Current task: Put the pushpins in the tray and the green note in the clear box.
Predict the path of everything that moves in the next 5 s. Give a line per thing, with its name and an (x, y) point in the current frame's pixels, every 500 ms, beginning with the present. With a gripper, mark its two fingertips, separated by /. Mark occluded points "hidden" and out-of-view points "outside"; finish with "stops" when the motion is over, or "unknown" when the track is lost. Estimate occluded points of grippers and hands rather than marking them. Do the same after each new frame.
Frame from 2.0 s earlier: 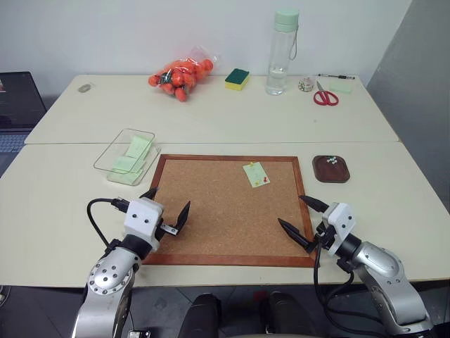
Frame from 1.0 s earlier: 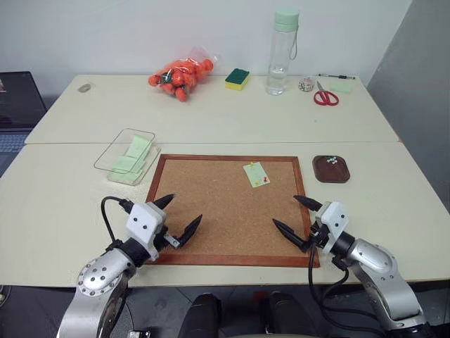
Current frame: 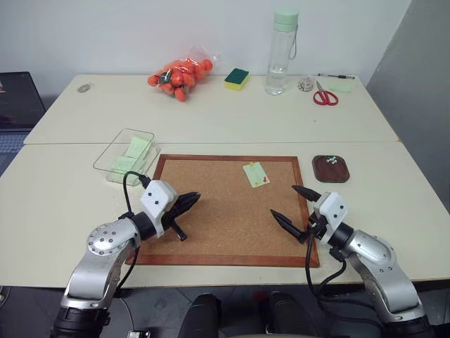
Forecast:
yellow pushpin: (252, 165) (252, 165) (252, 165) (252, 165) (252, 165) (250, 163) (250, 163) (250, 162) (248, 149) (292, 139) (318, 157)
left gripper: (198, 192)/(200, 195) (196, 201)/(199, 203) (198, 202)/(201, 204) (198, 204)/(201, 206) stops
right gripper: (270, 209)/(292, 186) (266, 189)/(288, 167) (241, 170)/(262, 153) (240, 168)/(258, 155) (246, 166)/(255, 159) (248, 165)/(252, 162) (248, 165)/(252, 162) (247, 164)/(252, 161) (244, 151)/(248, 149) (289, 142)/(292, 139) (317, 159)/(321, 156)

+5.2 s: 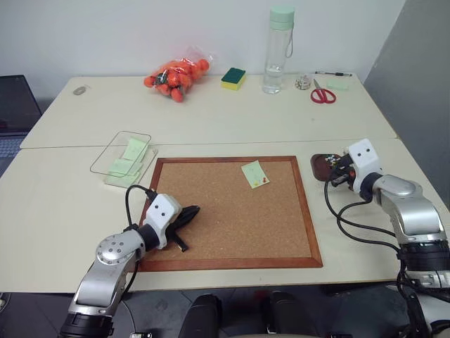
yellow pushpin: (328, 163) (319, 164) hidden (317, 163) (317, 163) (317, 163) (317, 163) (317, 163) hidden hidden hidden
right gripper: (328, 165)/(332, 162) (314, 172)/(332, 155) (262, 186)/(278, 168) (252, 181)/(270, 167) (258, 180)/(271, 170) (260, 177)/(264, 173) (261, 172)/(263, 170) (267, 163)/(270, 160) (284, 162)/(294, 156) (300, 161)/(317, 152) (284, 171)/(303, 158)

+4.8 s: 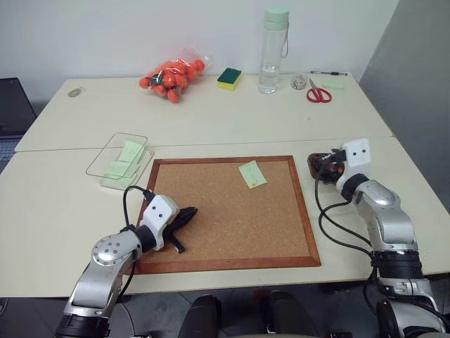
green note: (252, 175) (252, 175) (252, 175) (252, 175) (253, 173) (248, 160) (248, 165) (246, 165) (243, 164) (240, 164) (239, 166)
left gripper: (195, 207)/(198, 209) (195, 206)/(198, 208) (195, 206)/(198, 208) (195, 206)/(198, 208) (195, 206)/(198, 208) (195, 206)/(198, 208) (197, 201)/(204, 208) (204, 185)/(216, 202) (218, 165)/(226, 192) (233, 154)/(237, 184) (236, 159)/(240, 177)
right gripper: (310, 160)/(330, 149) (245, 187)/(262, 170) (244, 184)/(257, 174) (250, 182)/(252, 180) (250, 181)/(252, 179) (247, 165)/(249, 163) (248, 169)/(251, 166) (246, 169)/(248, 167) (243, 168)/(245, 166) (239, 165)/(241, 163) (236, 162)/(239, 159)

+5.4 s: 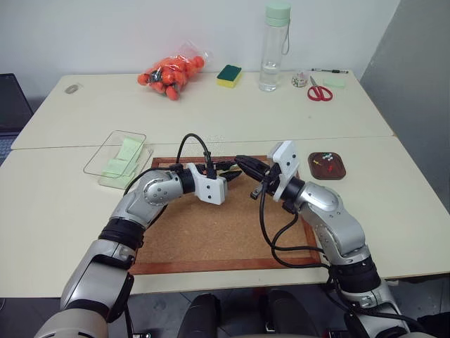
green note: (239, 168) (240, 172) (233, 174) (233, 174) (219, 166) (145, 123) (111, 130) (117, 139) (120, 144) (122, 150) (125, 154)
left gripper: (238, 162)/(242, 171) (240, 170)/(241, 172) (235, 172)/(235, 174) (235, 173)/(235, 175) (222, 164)/(222, 166) (146, 129)/(147, 131) (115, 138)/(117, 140) (121, 147)/(124, 149) (116, 138)/(131, 142) (111, 129)/(139, 135) (127, 131)/(160, 142)
right gripper: (234, 158)/(236, 156) (243, 146)/(244, 144) (309, 149)/(312, 146) (324, 156)/(328, 153) (300, 165)/(315, 152) (231, 175)/(247, 146) (205, 168)/(222, 139) (206, 168)/(223, 139) (211, 169)/(228, 140) (216, 170)/(233, 141) (231, 178)/(248, 149)

